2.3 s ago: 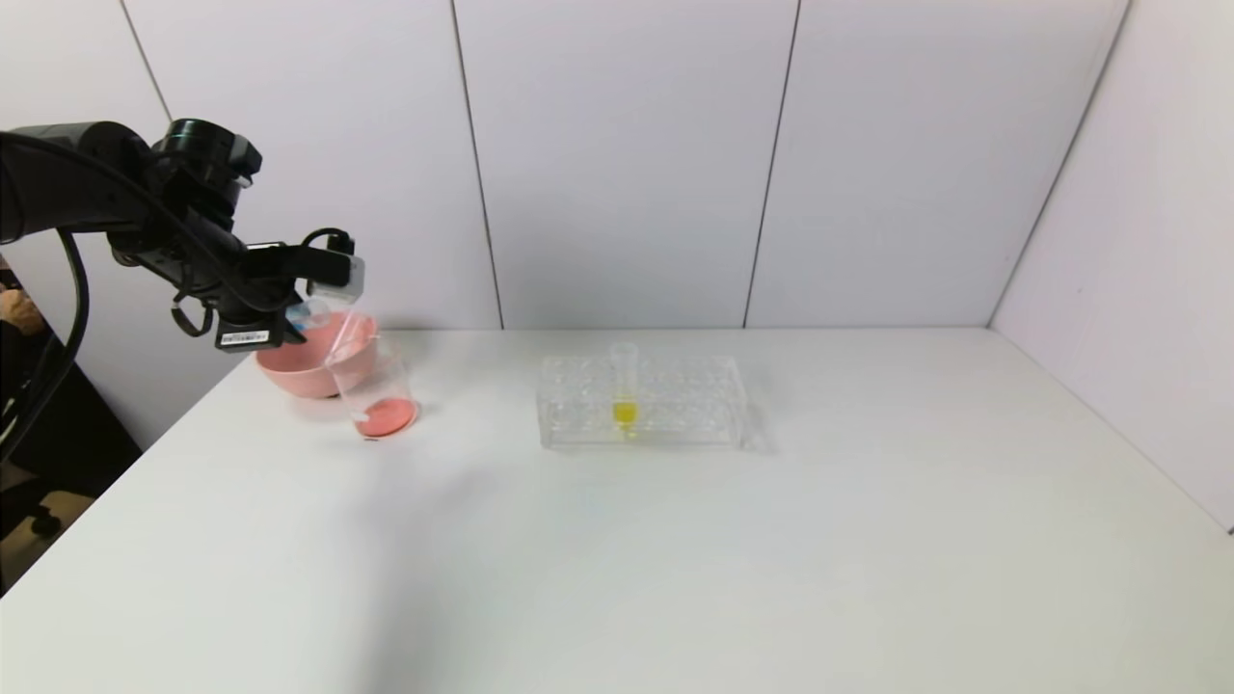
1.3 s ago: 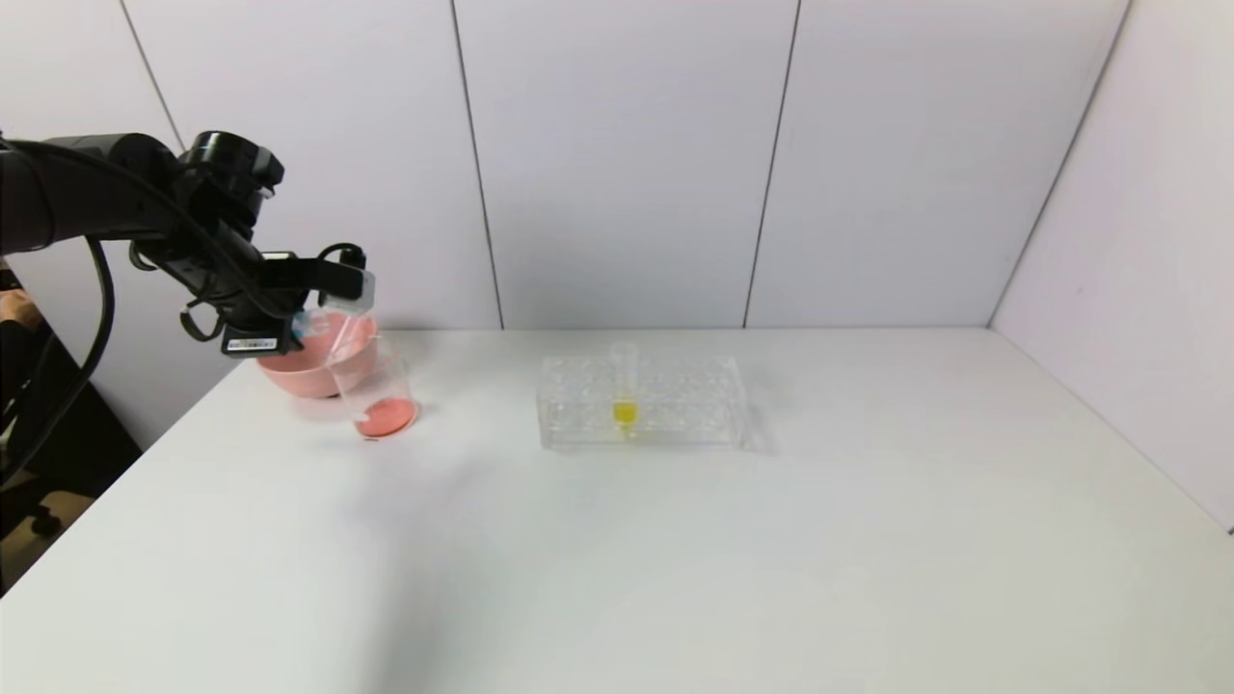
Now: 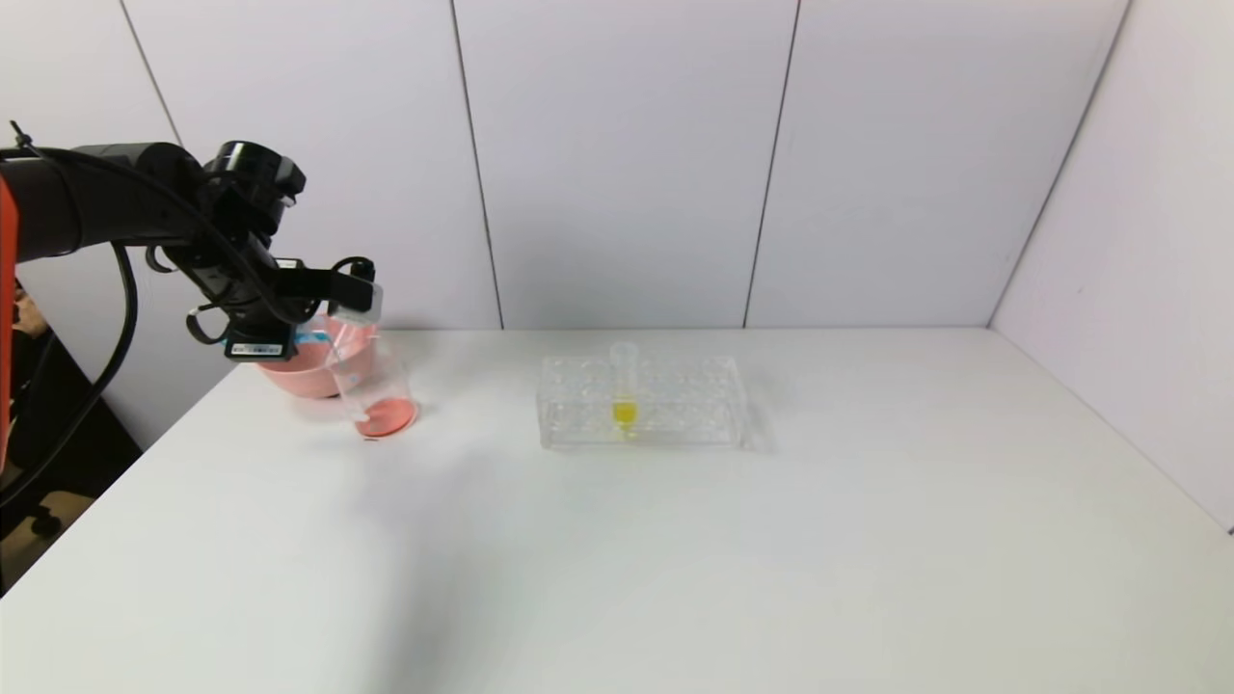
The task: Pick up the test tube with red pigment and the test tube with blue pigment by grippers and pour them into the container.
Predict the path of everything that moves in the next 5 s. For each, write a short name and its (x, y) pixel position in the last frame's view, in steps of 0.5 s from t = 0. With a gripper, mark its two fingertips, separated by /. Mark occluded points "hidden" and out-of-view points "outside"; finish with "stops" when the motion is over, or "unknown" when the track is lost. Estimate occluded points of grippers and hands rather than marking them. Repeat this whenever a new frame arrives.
test tube with blue pigment: (280, 341) (282, 339) (283, 336) (282, 331) (281, 327) (281, 326) (281, 326) (282, 326) (286, 323) stops

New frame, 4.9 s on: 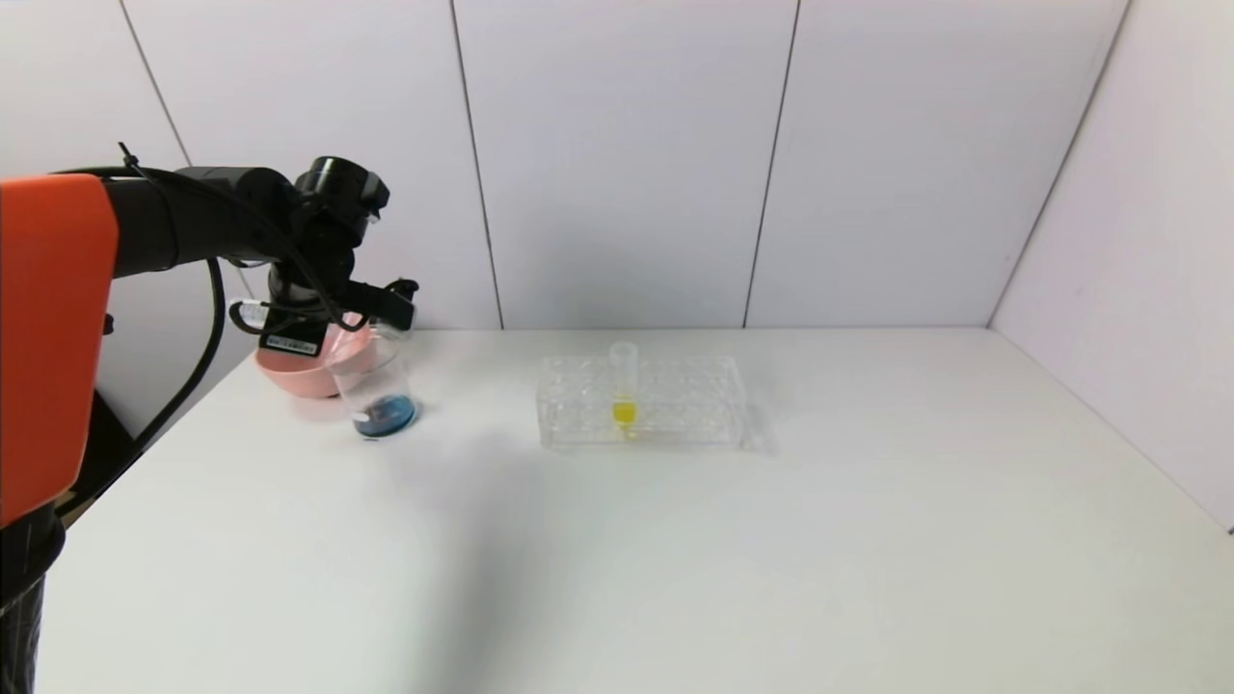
test tube with blue pigment: (295, 320) (299, 309) (306, 262) (283, 212) (289, 191) (287, 228) (282, 280) (292, 315) (314, 343) (324, 355) (324, 355)
robot's left gripper: (302, 312)/(297, 331) (308, 303)/(305, 322) (335, 258)/(348, 274) (287, 186)/(311, 188) (279, 163)/(302, 163) (277, 212)/(299, 211) (270, 267)/(291, 266) (280, 288)/(302, 286) (260, 296)/(327, 290) (222, 230)/(315, 228) (27, 26)/(179, 44)

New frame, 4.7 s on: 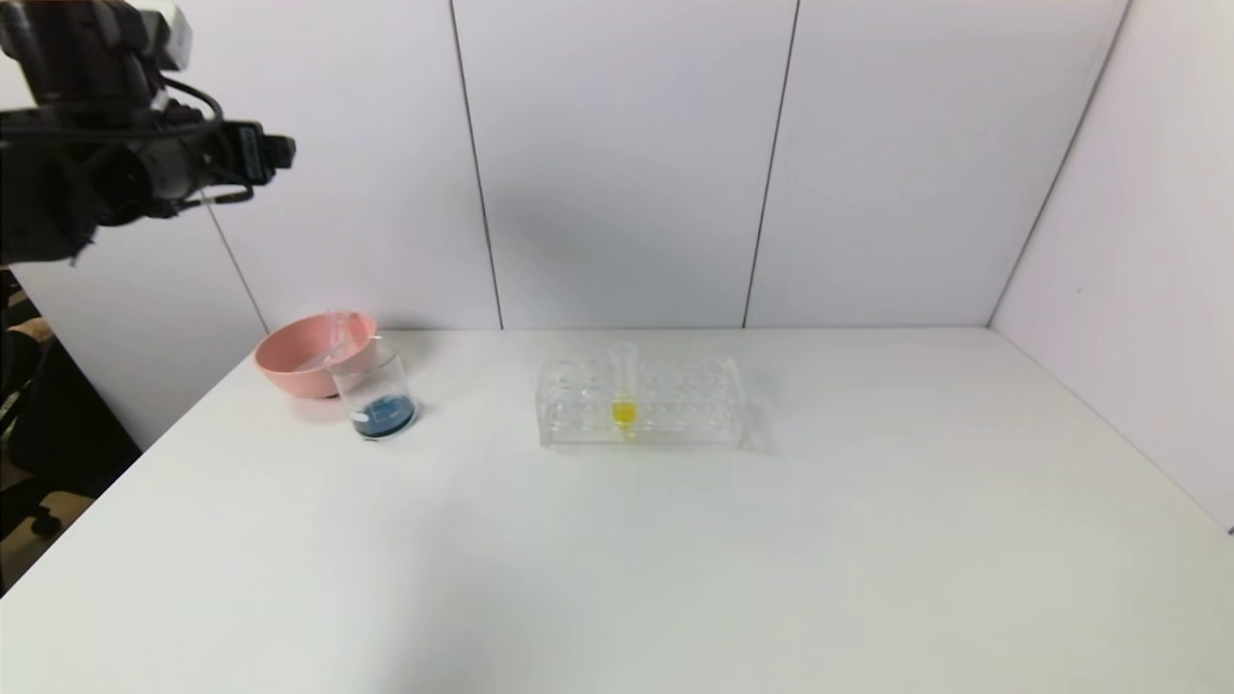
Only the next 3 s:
robot's left gripper: (165, 136)/(279, 140) outside/(19, 54) outside outside outside stops

